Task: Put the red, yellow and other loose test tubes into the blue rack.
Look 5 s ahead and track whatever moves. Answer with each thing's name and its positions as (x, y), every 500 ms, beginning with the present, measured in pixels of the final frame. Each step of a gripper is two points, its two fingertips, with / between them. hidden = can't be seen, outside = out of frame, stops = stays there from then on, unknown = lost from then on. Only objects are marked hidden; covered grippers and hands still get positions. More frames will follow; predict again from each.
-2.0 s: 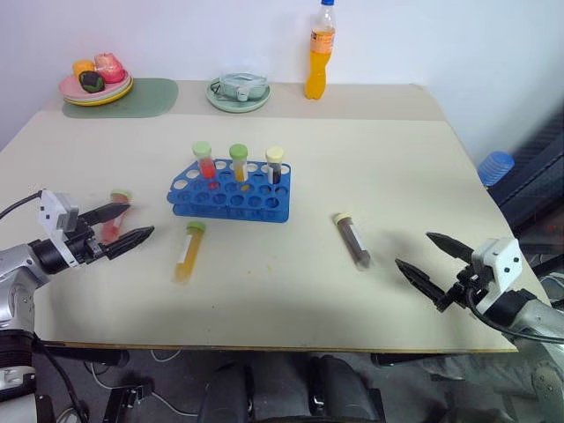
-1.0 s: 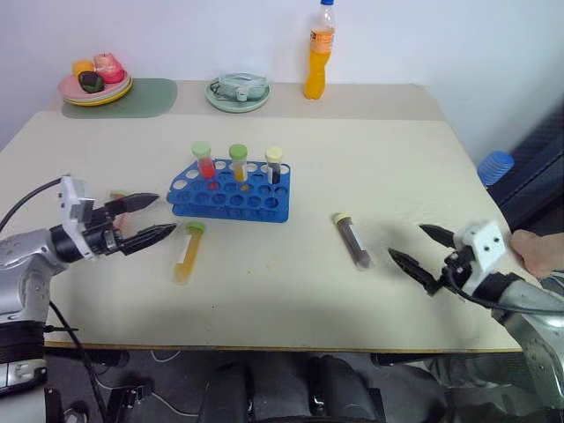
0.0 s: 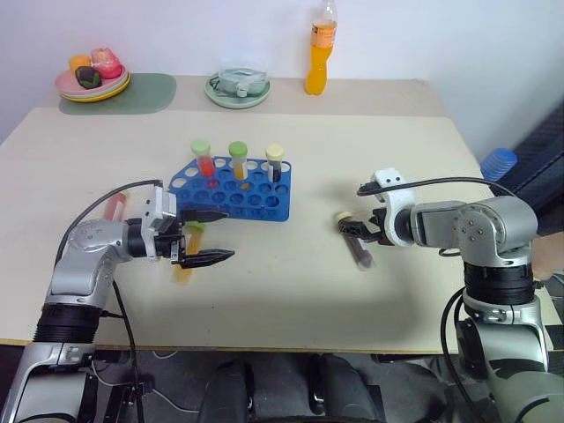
dark liquid test tube with cream cap: (354, 241) (355, 240) (336, 223) (278, 180) (261, 175) (258, 176) (257, 177) (260, 185) (264, 192) (264, 193) (270, 193)
red liquid test tube with pale green cap: (113, 214) (112, 214) (113, 214) (110, 215) (108, 216) (103, 219) (102, 219) (104, 219) (103, 219) hidden (114, 216)
left gripper: (228, 214)/(235, 253) (229, 220)/(237, 257) (225, 219)/(234, 255) (211, 213)/(226, 244) (201, 209)/(217, 239) (194, 210)/(212, 240) (192, 211)/(210, 241) (189, 211)/(208, 240) (180, 203)/(204, 225) (157, 222)/(191, 228) (171, 237)/(195, 236)
right gripper: (366, 220)/(339, 226) (359, 225)/(341, 233) (334, 206)/(321, 215) (281, 163)/(263, 172) (265, 159)/(246, 169) (263, 160)/(244, 169) (262, 162)/(243, 169) (268, 172)/(247, 178) (282, 178)/(257, 203) (319, 202)/(303, 238) (329, 226)/(321, 271)

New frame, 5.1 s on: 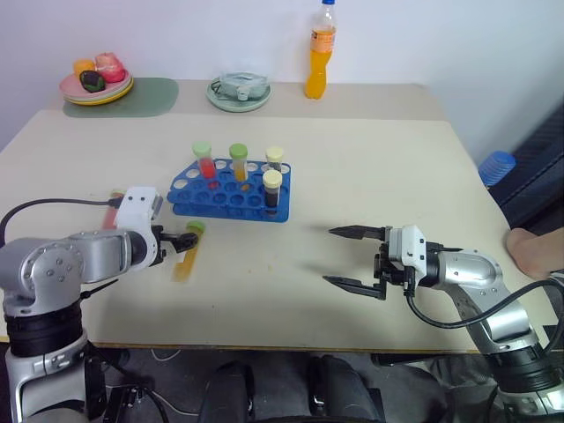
yellow liquid test tube with green cap: (189, 252) (178, 250) (182, 233) (216, 186) (230, 175) (244, 176) (247, 183) (244, 182) (241, 185) (237, 188) (235, 190)
red liquid test tube with pale green cap: (114, 216) (114, 216) (115, 215) (121, 212) (123, 212) (123, 212) (124, 211) (123, 212) (119, 213) (115, 215) (114, 215)
left gripper: (176, 240)/(197, 238) (176, 234)/(192, 233) (179, 216)/(197, 218) (205, 167)/(229, 170) (220, 156)/(242, 160) (238, 158)/(258, 164) (239, 164)/(264, 170) (225, 165)/(260, 175) (175, 178)/(209, 181) (126, 191)/(157, 187) (100, 202)/(132, 197)
right gripper: (329, 231)/(323, 277) (330, 231)/(323, 276) (329, 224)/(321, 269) (329, 216)/(316, 259) (332, 215)/(317, 257) (335, 213)/(320, 256) (338, 214)/(322, 257) (341, 215)/(324, 257) (336, 212)/(320, 254) (332, 209)/(315, 251) (328, 210)/(312, 251)

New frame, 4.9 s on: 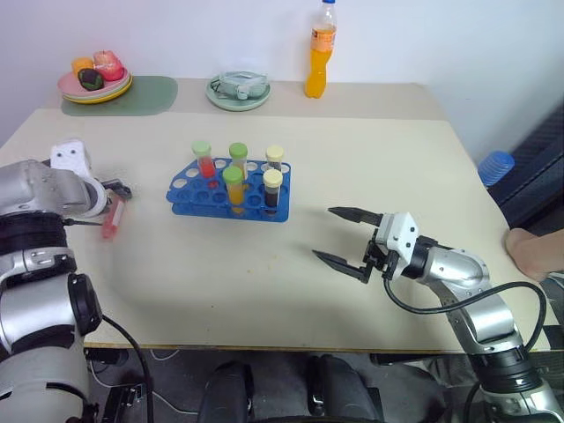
dark liquid test tube with cream cap: (272, 192) (271, 192) (270, 192) (272, 192) (272, 192) (274, 192) (277, 192) (284, 193) stops
yellow liquid test tube with green cap: (235, 190) (234, 190) (233, 190) (236, 190) (236, 190) (237, 190) (240, 190) (248, 193) stops
red liquid test tube with pale green cap: (114, 215) (117, 215) (123, 200) (131, 157) (169, 155) (196, 169) (207, 170) (211, 174) (208, 177) stops
left gripper: (99, 202)/(130, 196) (108, 204)/(135, 201) (115, 187)/(137, 186) (117, 142)/(141, 139) (154, 136)/(178, 136) (184, 151)/(206, 153) (196, 156)/(217, 159) (196, 160)/(219, 161) (195, 161)/(237, 174) (198, 167)/(239, 184) (193, 170)/(227, 189)
right gripper: (328, 209)/(312, 250) (329, 214)/(314, 254) (330, 215)/(315, 256) (330, 214)/(315, 254) (336, 212)/(321, 253) (341, 207)/(324, 248) (340, 204)/(323, 245) stops

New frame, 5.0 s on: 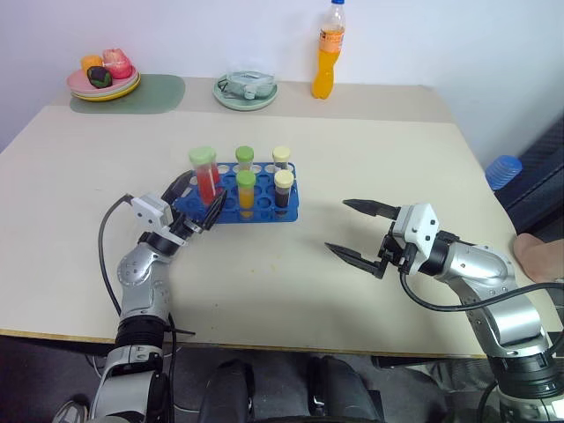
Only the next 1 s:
red liquid test tube with pale green cap: (206, 177) (207, 193) (203, 194)
left gripper: (193, 170)/(227, 189) (194, 176)/(227, 196) (177, 203)/(207, 225)

